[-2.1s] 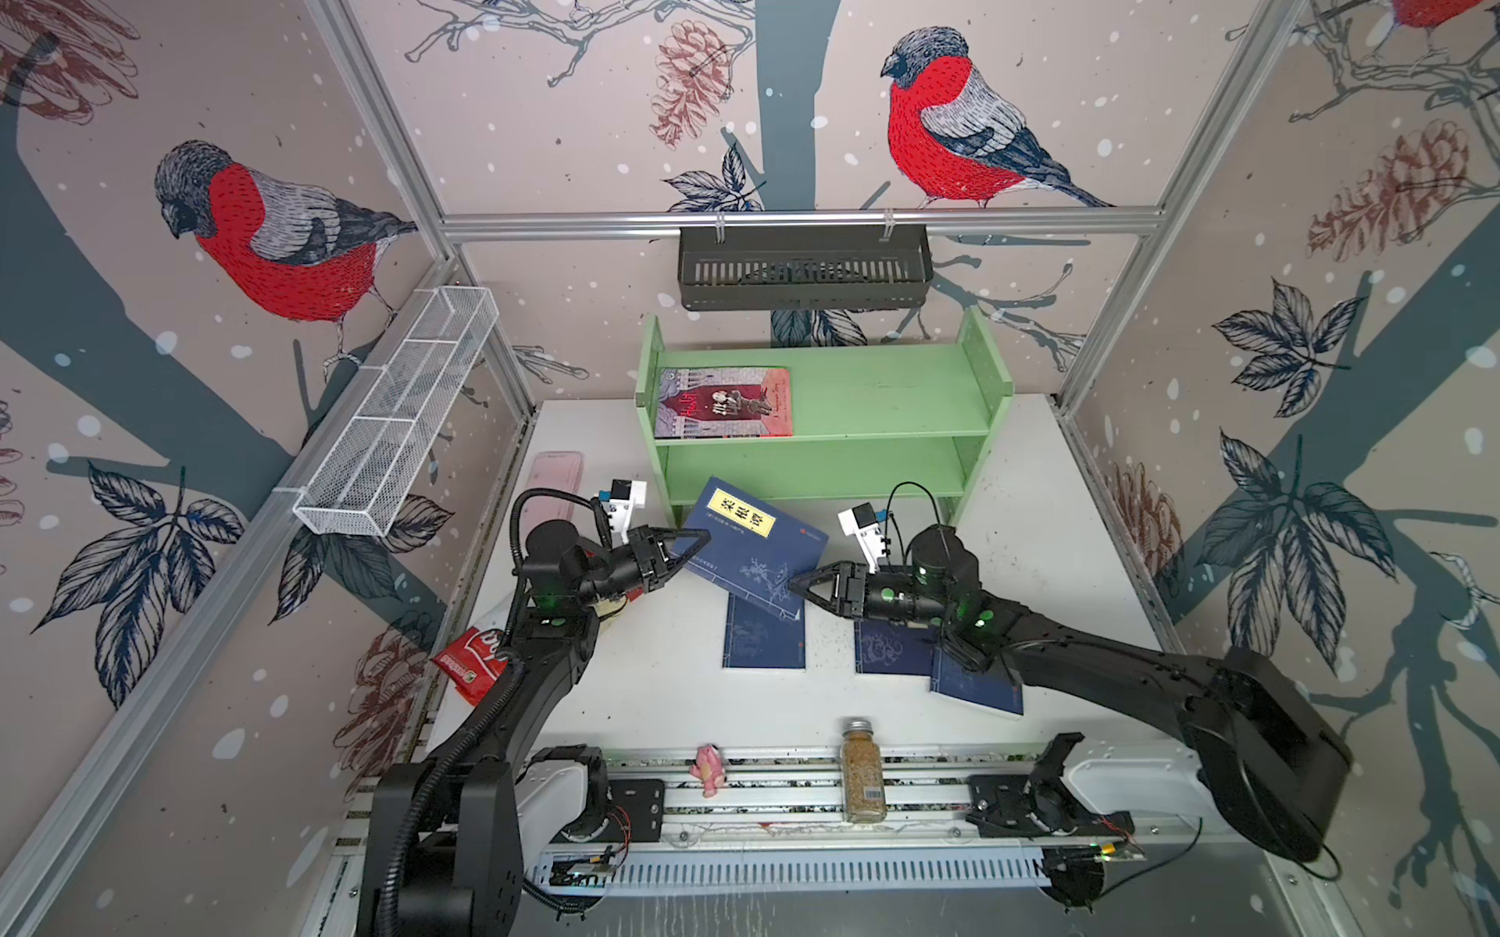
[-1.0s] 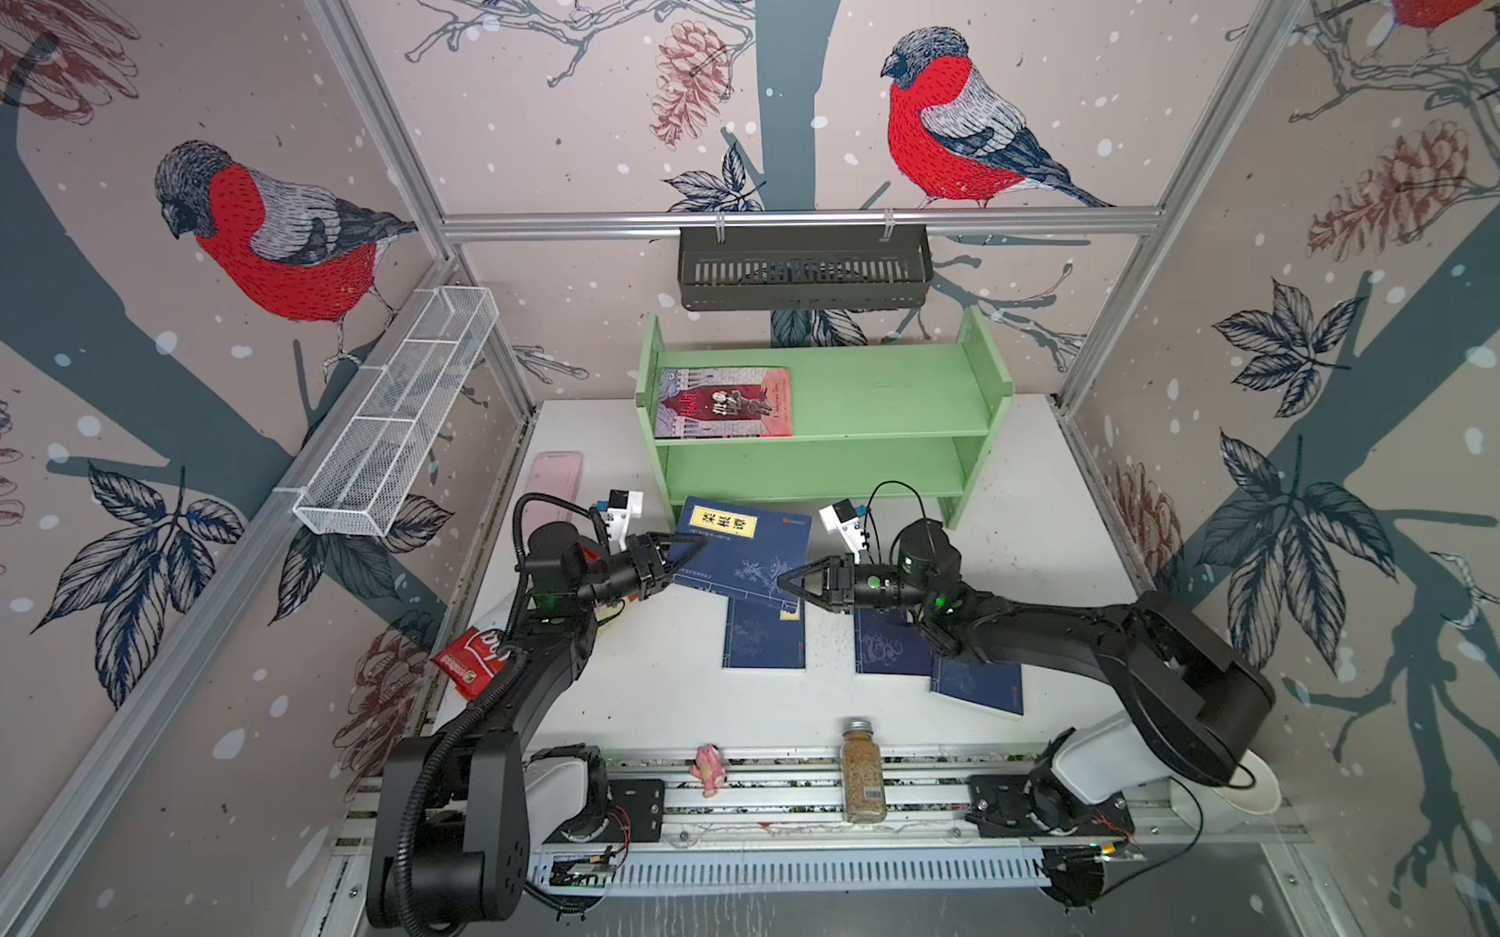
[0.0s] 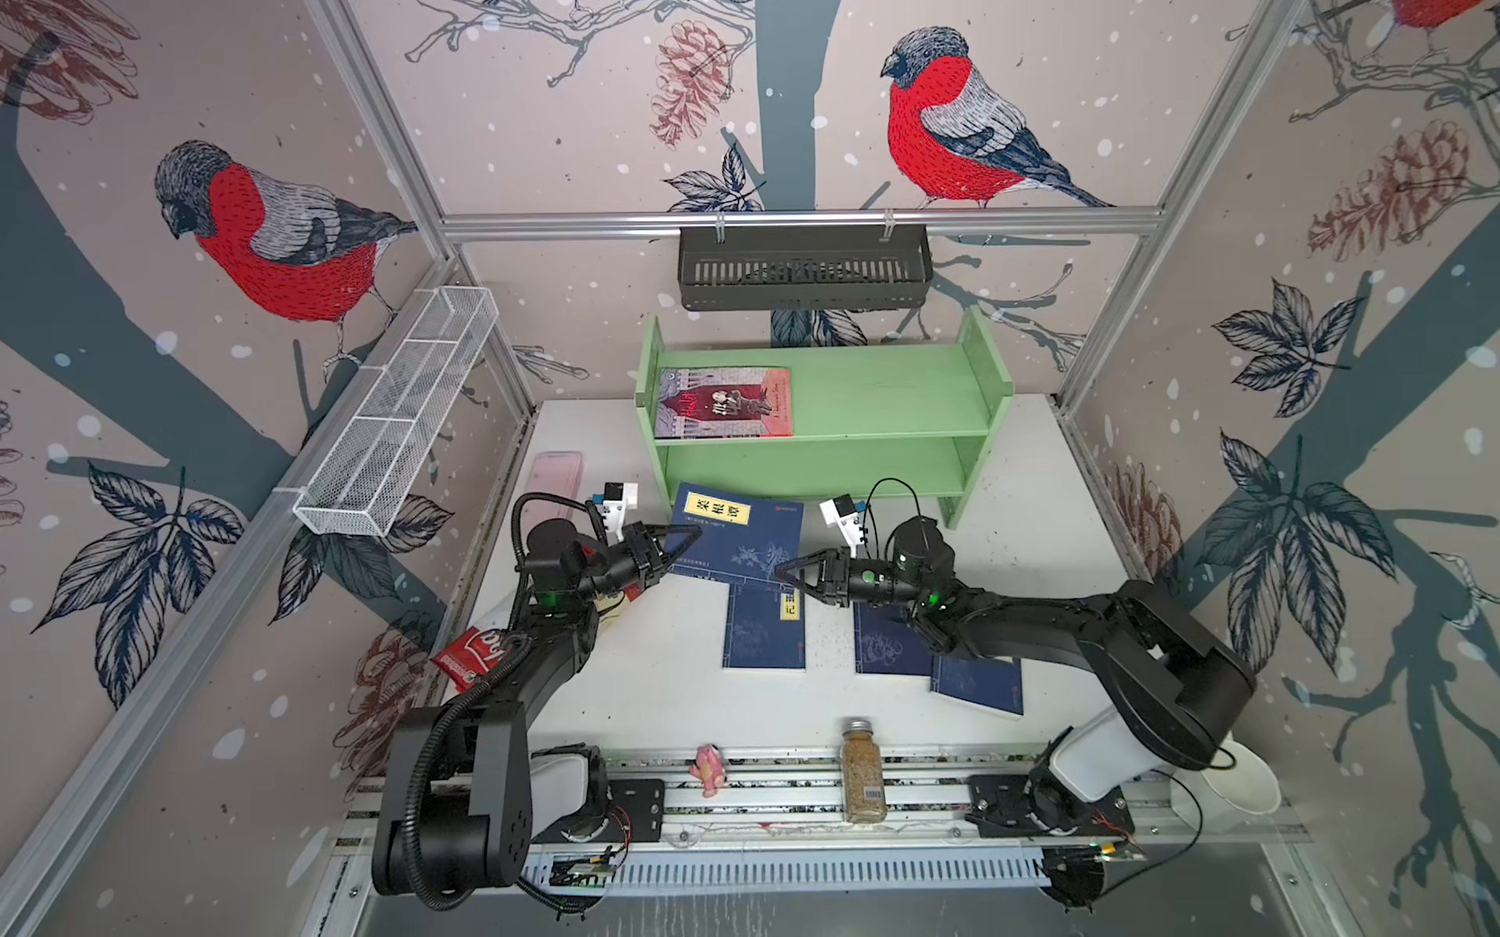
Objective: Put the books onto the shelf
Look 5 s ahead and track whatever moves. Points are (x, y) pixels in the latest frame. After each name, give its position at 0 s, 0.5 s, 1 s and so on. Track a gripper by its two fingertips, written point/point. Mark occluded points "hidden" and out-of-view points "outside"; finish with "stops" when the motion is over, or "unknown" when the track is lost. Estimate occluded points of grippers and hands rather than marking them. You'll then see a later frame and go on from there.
blue book with yellow label: (734, 539) (738, 527) (738, 513) (731, 498) (727, 487) stops
robot's left gripper: (699, 533)/(700, 531) (659, 545)/(668, 527) stops
robot's right gripper: (776, 571)/(777, 573) (780, 563)/(781, 564) (781, 540)/(782, 541) (770, 521)/(772, 523) (764, 509)/(765, 511) (763, 508)/(765, 510) (765, 503)/(766, 506) (767, 493)/(771, 500) (770, 490)/(780, 504) (780, 495)/(795, 510) (782, 518)/(797, 533)

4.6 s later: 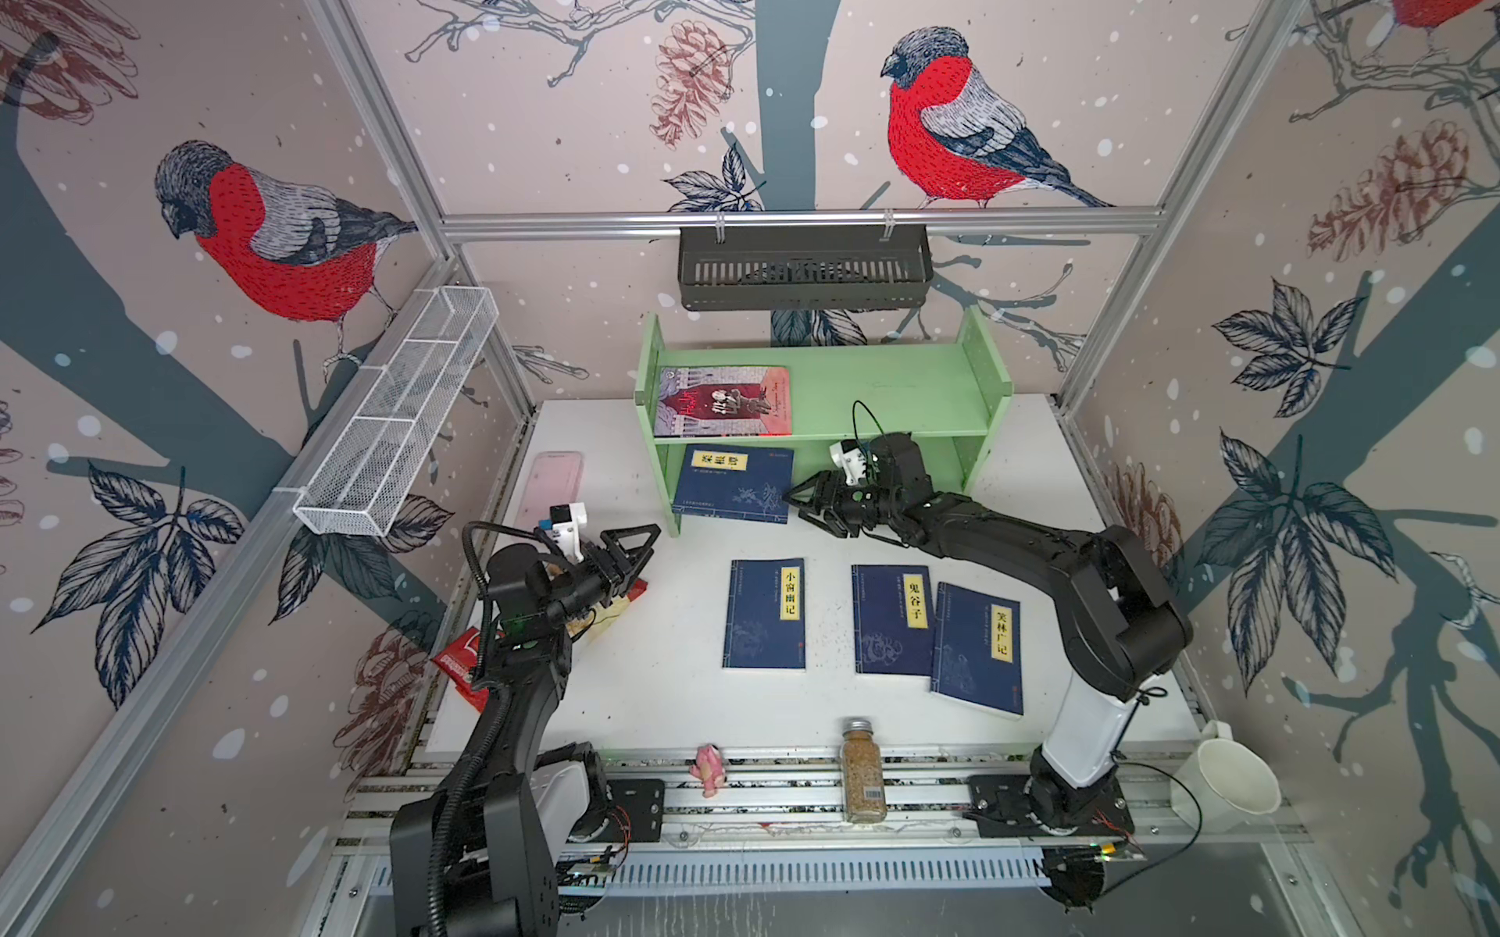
robot's right gripper: (784, 497)/(799, 512) (783, 526)/(797, 542) (771, 517)/(781, 532) (771, 513)/(772, 516) (771, 501)/(772, 505) (770, 500)/(772, 503) (772, 493)/(778, 508) (777, 508)/(786, 521) (796, 525)/(803, 529) (808, 518)/(815, 522) (783, 535)/(790, 538)

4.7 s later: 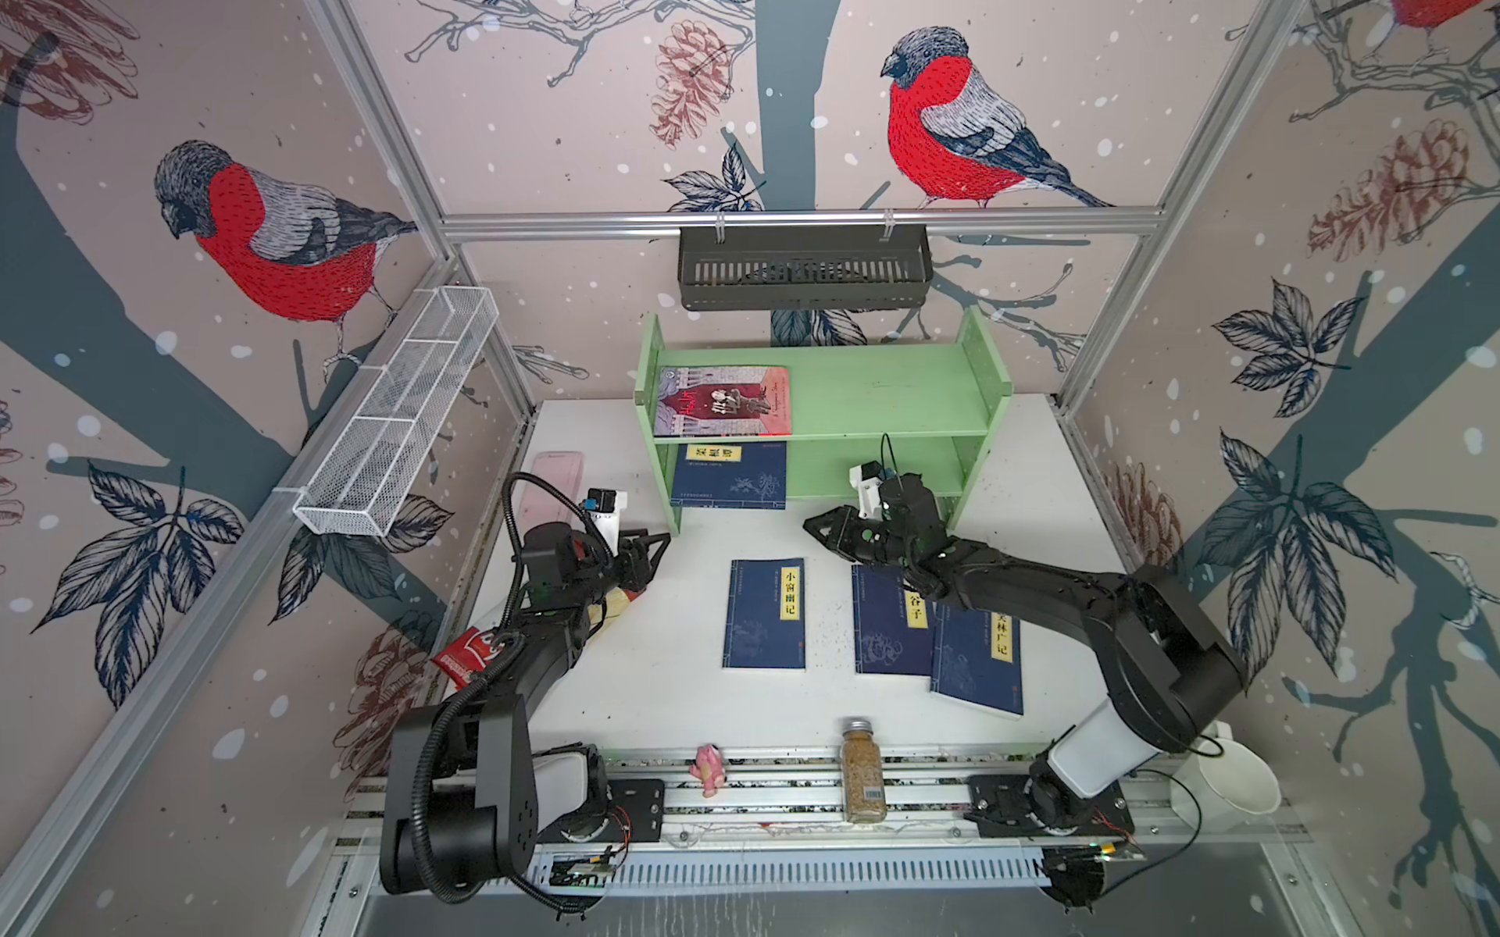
robot's left gripper: (649, 531)/(669, 536) (653, 519)/(674, 524) (656, 505)/(677, 509) (660, 505)/(679, 508) (660, 505)/(678, 507) (660, 505)/(678, 506) (659, 501)/(678, 503) (659, 508)/(679, 509) (659, 513)/(679, 515) (663, 521)/(683, 524) (662, 523)/(683, 527)
robot's right gripper: (804, 524)/(811, 528) (777, 532)/(784, 535) (766, 524)/(772, 528) (764, 518)/(770, 522) (762, 515)/(768, 518) (760, 508)/(766, 512) (761, 506)/(767, 510) (761, 505)/(768, 509) (782, 506)/(790, 510) (787, 484)/(795, 489) (779, 481)/(786, 486)

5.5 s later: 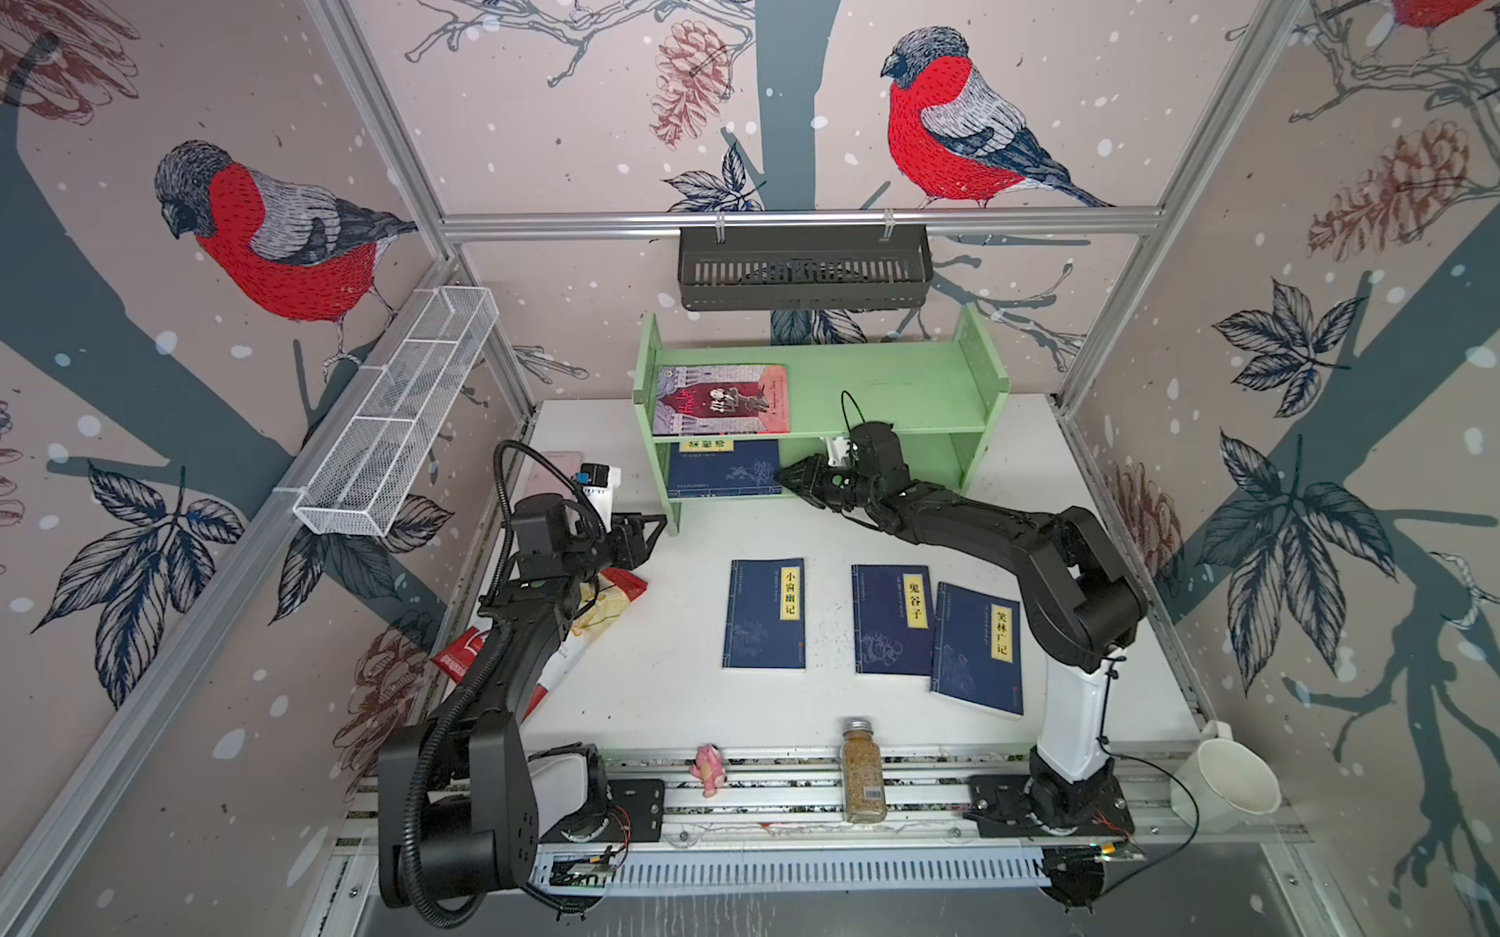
blue book with yellow label: (977, 647) (977, 647) (977, 647) (977, 647) (977, 647) (976, 647) (933, 638) (893, 628) (886, 625) stops
blue book with yellow label: (893, 618) (893, 618) (893, 618) (893, 618) (893, 618) (891, 618) (856, 610) (822, 602) stops
robot's left gripper: (643, 515)/(665, 518) (639, 515)/(662, 517) (648, 526)/(670, 523) (667, 545)/(687, 542) (694, 548)/(710, 545) (721, 559)/(737, 558) (742, 578)/(759, 578) (797, 599)/(813, 603) (819, 606)/(837, 614) (827, 622)/(847, 625) (843, 631)/(856, 631)
robot's right gripper: (774, 476)/(780, 480) (775, 480)/(786, 487) (794, 507)/(808, 515) (833, 530)/(854, 539) (975, 574)/(1003, 603) (1007, 611)/(1032, 646) (955, 603)/(979, 633) (913, 599)/(941, 624) (922, 618)/(948, 639) (899, 621)/(920, 636) (892, 619)/(913, 632)

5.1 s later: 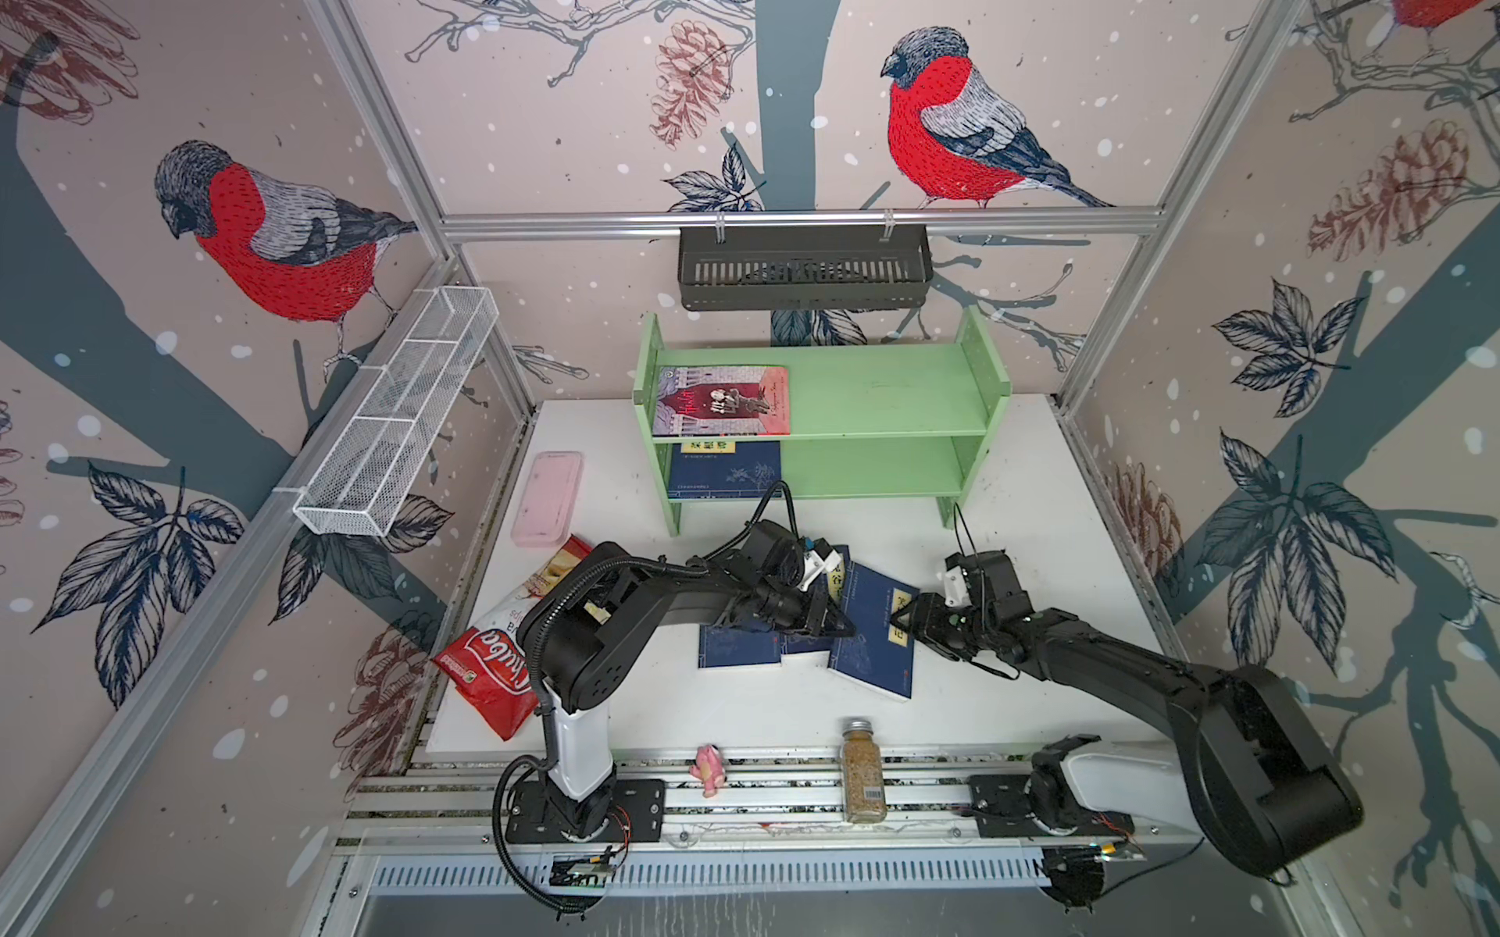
blue book with yellow label: (874, 628) (880, 611) (862, 589) (820, 555) (773, 533) (741, 527) (737, 523) (736, 524) (732, 525) (753, 536) (779, 550)
robot's left gripper: (847, 632)/(855, 632) (856, 622)/(859, 622) (838, 603)/(840, 603) (796, 569)/(798, 570) (739, 554)/(740, 552) (719, 549)/(720, 547) (716, 545)/(717, 543) (715, 546)/(716, 544) (713, 549)/(713, 546) (713, 547)/(719, 540) (710, 558)/(718, 553)
robot's right gripper: (892, 620)/(913, 634) (910, 597)/(933, 612) (927, 576)/(949, 594) (889, 564)/(905, 580) (842, 569)/(858, 581) (792, 597)/(807, 611) (751, 571)/(763, 586) (755, 564)/(759, 573) (753, 560)/(754, 563) (773, 568)/(775, 569) (824, 579)/(825, 580)

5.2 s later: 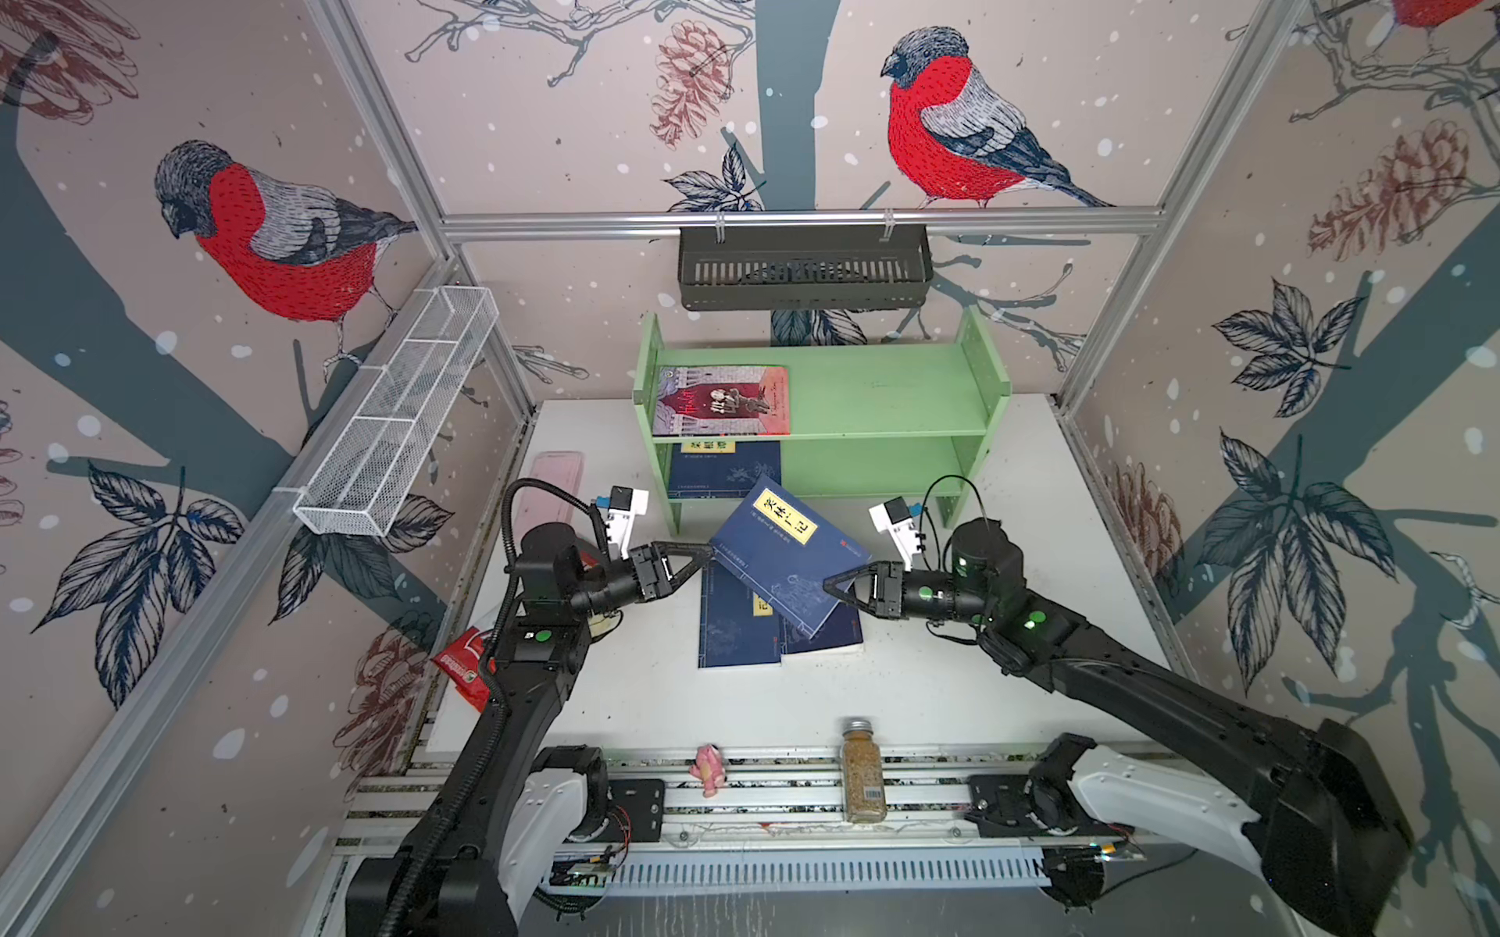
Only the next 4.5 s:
blue book with yellow label: (790, 555) (788, 565) (772, 578) (765, 568) (757, 551) (745, 541) (745, 520) (746, 509) (748, 499) (743, 487)
robot's left gripper: (702, 553)/(712, 550) (707, 564)/(716, 561) (714, 564)/(716, 562) (713, 557)/(714, 557) (709, 535)/(710, 534) (696, 534)/(696, 532) (677, 534)/(680, 528) stops
robot's right gripper: (825, 584)/(827, 584) (826, 591)/(827, 591) (817, 604)/(818, 604) (814, 597)/(819, 597) (807, 590)/(812, 593) (794, 581)/(796, 583) (795, 557)/(796, 558) (800, 542)/(800, 543) (797, 528)/(797, 530) (789, 513)/(790, 515)

